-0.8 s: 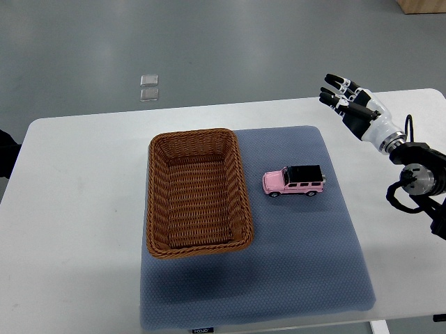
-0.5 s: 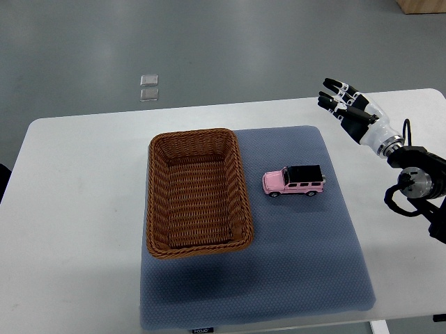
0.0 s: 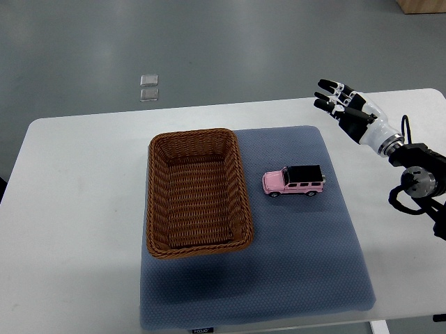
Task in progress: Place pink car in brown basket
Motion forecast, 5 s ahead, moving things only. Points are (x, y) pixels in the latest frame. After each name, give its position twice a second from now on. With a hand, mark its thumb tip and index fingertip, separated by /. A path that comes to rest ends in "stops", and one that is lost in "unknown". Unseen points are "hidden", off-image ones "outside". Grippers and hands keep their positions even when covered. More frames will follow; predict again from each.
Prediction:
pink toy car: (294, 181) (294, 181) (294, 181) (294, 181) (296, 181) (298, 176) (261, 149) (218, 150) (197, 186) (196, 191) (194, 191)
black and white robot hand: (332, 110)/(319, 83) (324, 133)/(305, 107) (315, 156)/(291, 131) (306, 180)/(280, 155) (304, 195)/(283, 171) (303, 189)/(285, 170) (268, 161)/(249, 141) (227, 160)/(206, 140) (207, 193)/(184, 173) (216, 156)/(200, 125) (283, 102)/(277, 69)

